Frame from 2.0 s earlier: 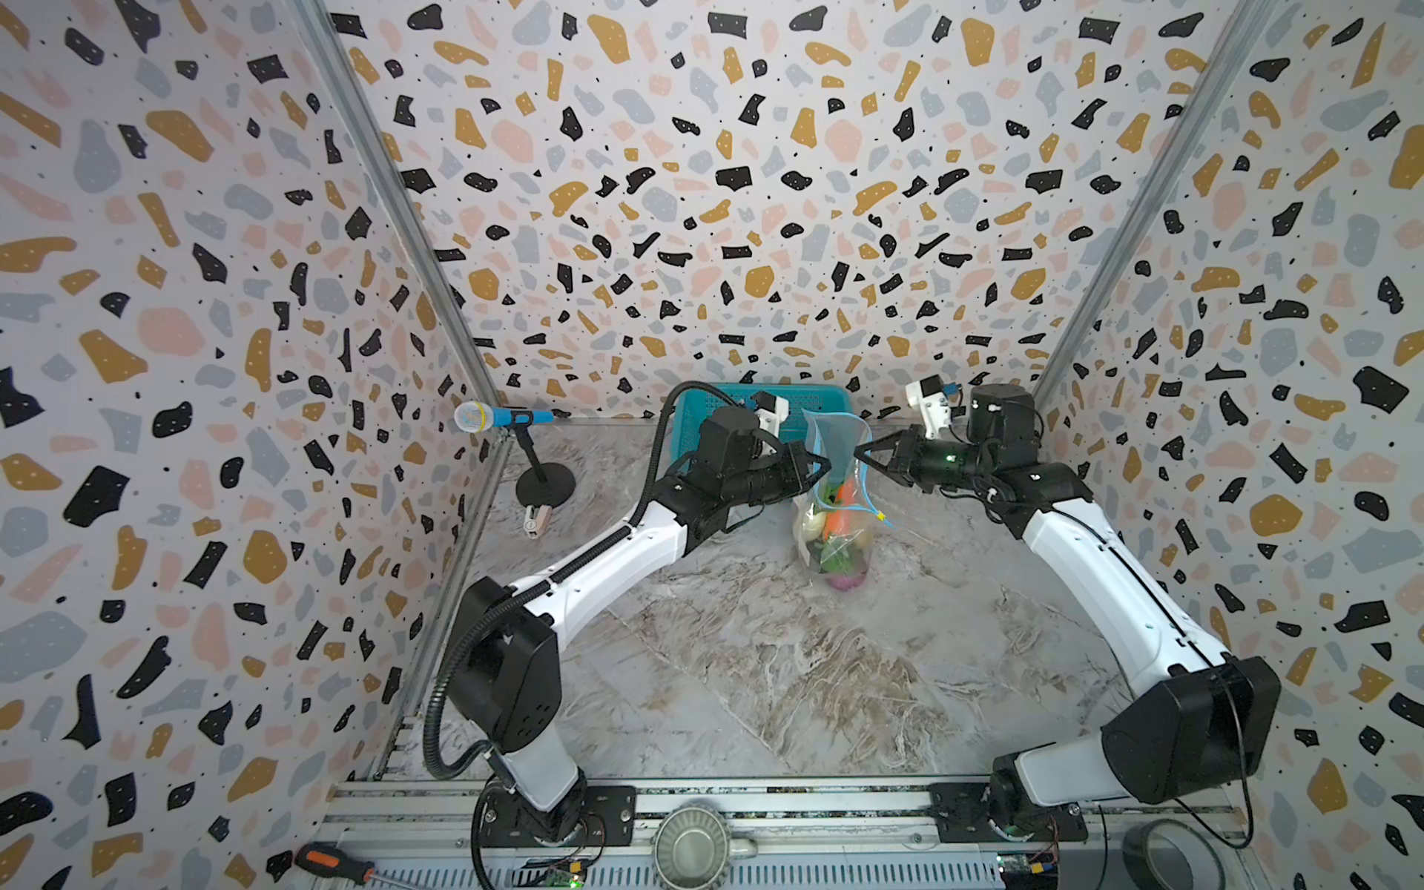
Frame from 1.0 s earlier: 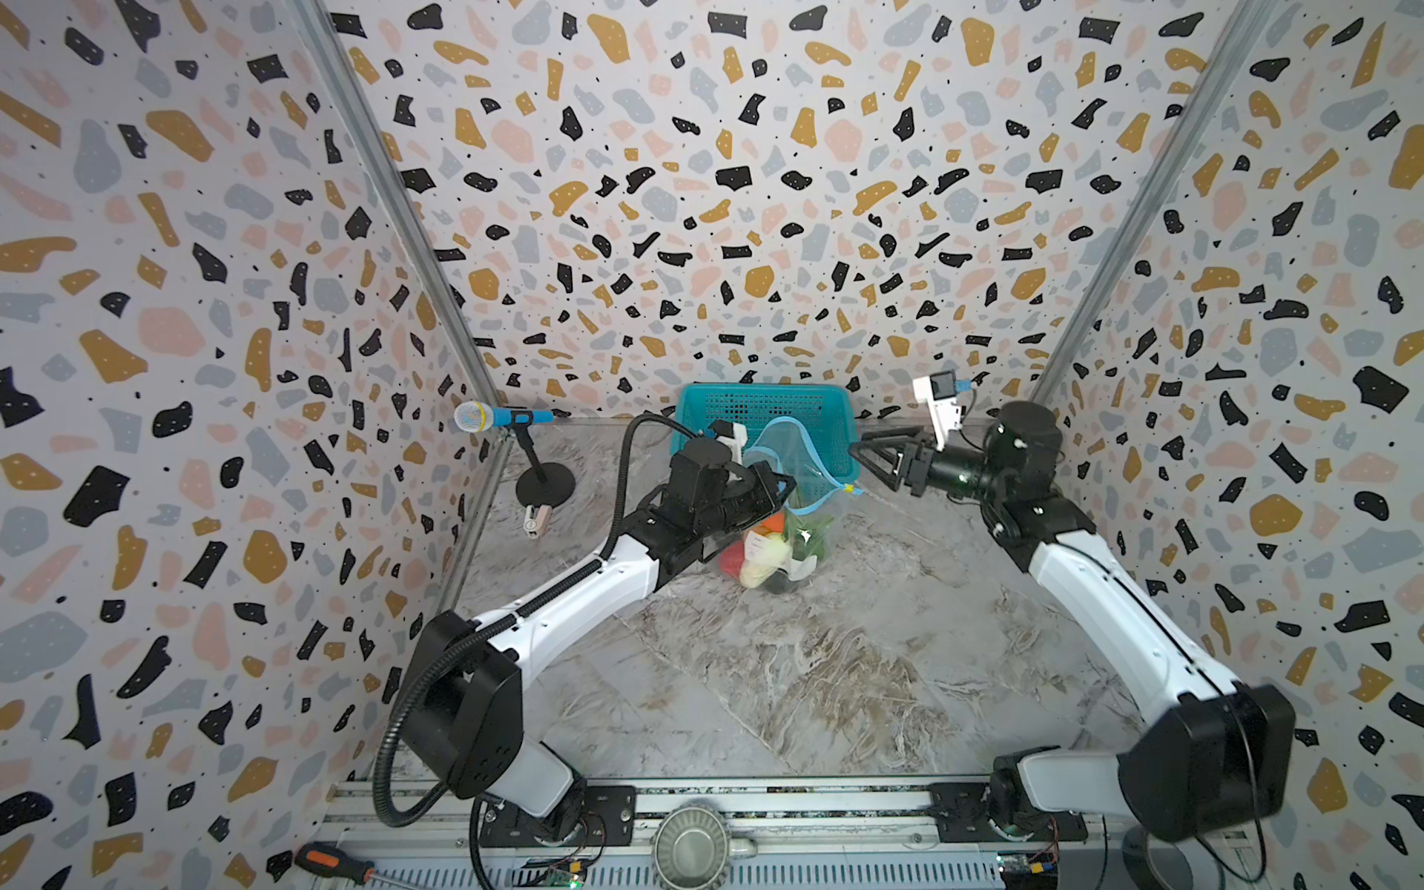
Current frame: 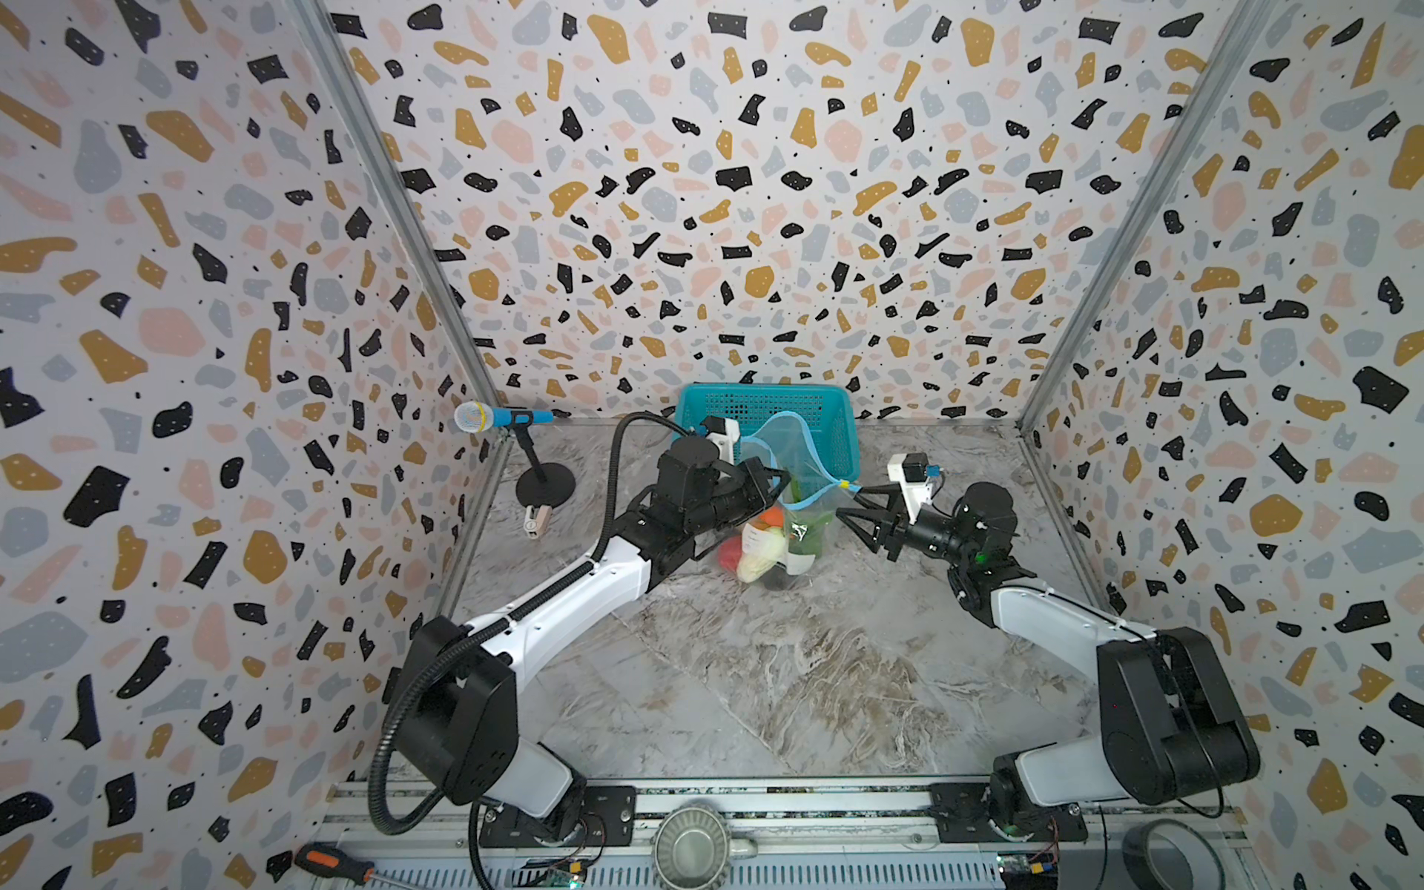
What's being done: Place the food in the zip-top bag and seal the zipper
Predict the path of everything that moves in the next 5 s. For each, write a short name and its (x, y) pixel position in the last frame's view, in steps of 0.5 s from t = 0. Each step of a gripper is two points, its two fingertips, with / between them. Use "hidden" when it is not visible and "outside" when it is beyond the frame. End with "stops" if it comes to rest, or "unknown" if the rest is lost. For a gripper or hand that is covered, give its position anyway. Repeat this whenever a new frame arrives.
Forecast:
clear zip-top bag of food: (779, 503) (779, 501) (779, 499) (785, 515) (783, 521) (782, 521) (783, 521) (783, 521) (783, 521) (794, 521) (801, 522)
robot's left gripper: (787, 477)/(787, 477) (786, 478)/(786, 478) (784, 477)/(784, 477) (744, 442)/(771, 438) (806, 427)/(831, 447) (834, 415)/(857, 439) (843, 438)/(859, 453) (852, 446)/(855, 449) (847, 449)/(850, 452) (833, 455)/(836, 458) (819, 464)/(822, 467)
robot's right gripper: (838, 510)/(850, 492) (842, 497)/(846, 489) (840, 492)/(840, 492) (834, 464)/(834, 464) (842, 456)/(842, 456) (848, 454)/(848, 454) (850, 454)/(850, 454) (853, 456)/(853, 455) (856, 455)/(856, 455) stops

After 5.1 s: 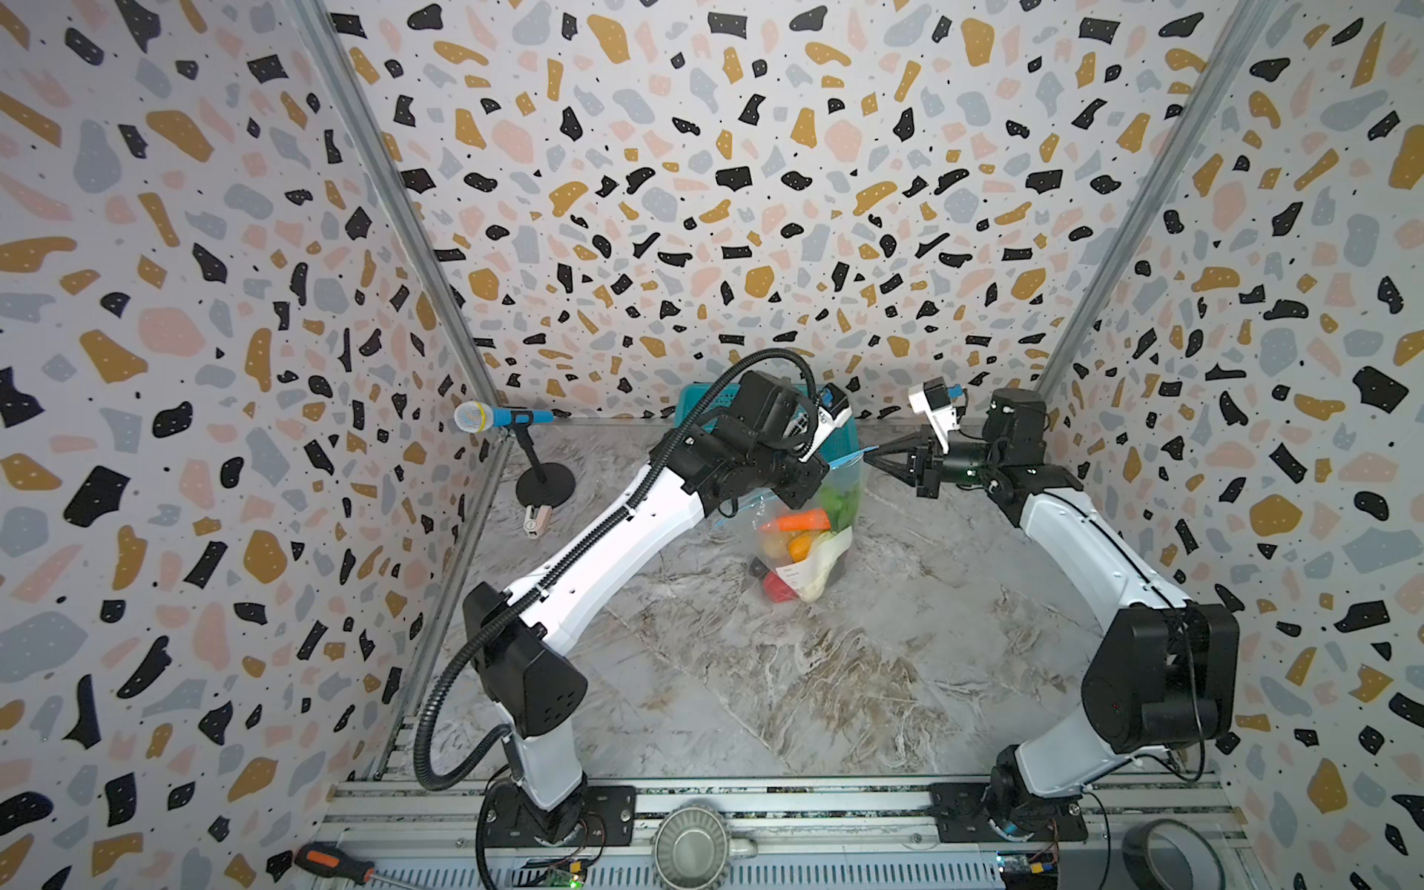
robot's left gripper: (816, 466)/(819, 468) (800, 476)/(803, 479) (787, 484)/(790, 487) (775, 493)/(778, 496) (766, 503)/(769, 505) (755, 511)/(758, 513) (749, 513)/(752, 515) (743, 492)/(767, 512) (785, 462)/(815, 484) (805, 471)/(820, 481) (815, 478)/(815, 478)

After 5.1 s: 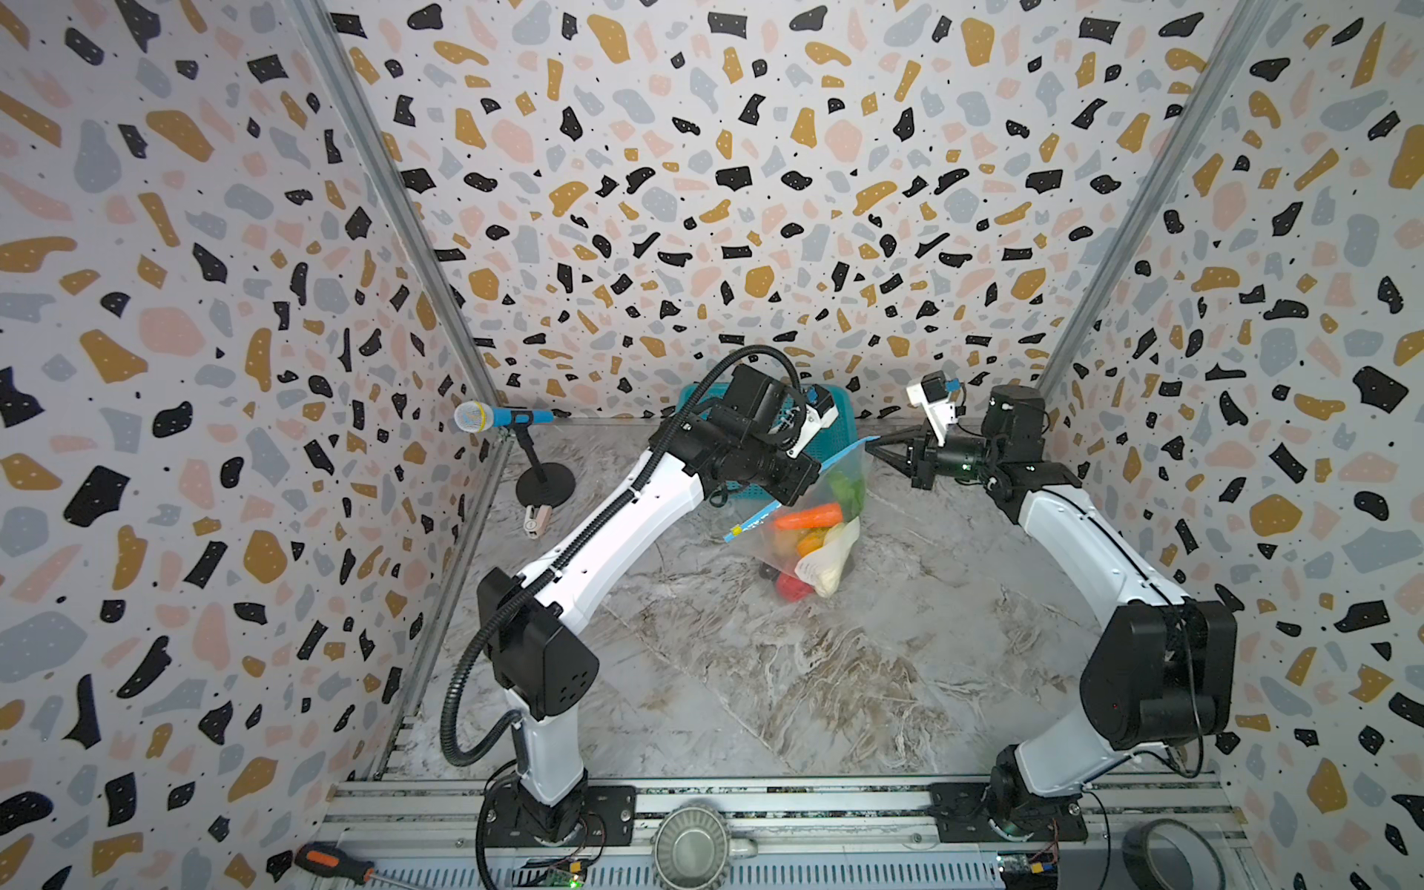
clear zip-top bag of food: (805, 523) (808, 521) (810, 516) (817, 515) (874, 529) (922, 542) (861, 554) (822, 576) (813, 586) stops
robot's left gripper: (815, 478)/(815, 478) (817, 479)/(817, 479) (824, 474)/(824, 474) (831, 457)/(831, 457) (901, 457)/(901, 457) (941, 514)/(941, 514) (795, 529)/(795, 529) (740, 568)/(742, 567) (713, 556)/(740, 548) (683, 524)/(724, 520) (605, 514)/(665, 507)
robot's right gripper: (865, 445)/(865, 445) (867, 462)/(878, 456) (879, 511)/(892, 514) (887, 505)/(900, 511) (958, 489)/(969, 503) (981, 476)/(994, 495) (901, 489)/(921, 500) (852, 524)/(870, 528) (822, 567)/(834, 566) (834, 530)/(854, 527) (918, 507)/(950, 503)

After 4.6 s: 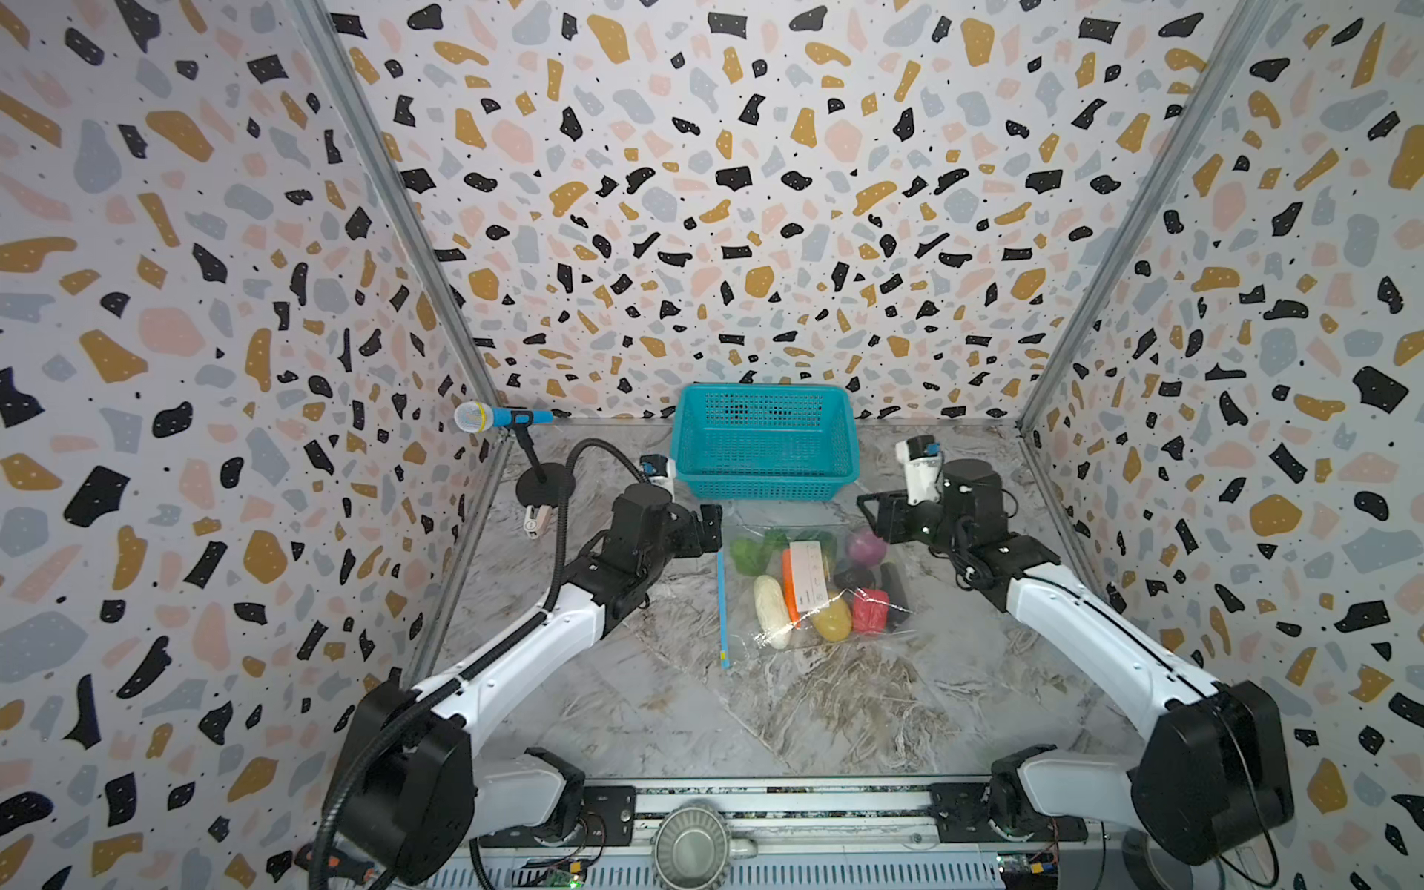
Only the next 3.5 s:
robot's left gripper: (663, 513)/(715, 510) (600, 518)/(659, 511) (565, 542)/(618, 536) (540, 563)/(594, 552) stops
robot's right gripper: (859, 501)/(882, 499) (921, 518)/(953, 513) (924, 532)/(954, 527) (939, 553)/(969, 550) (944, 552)/(976, 551) (930, 543)/(984, 542) stops

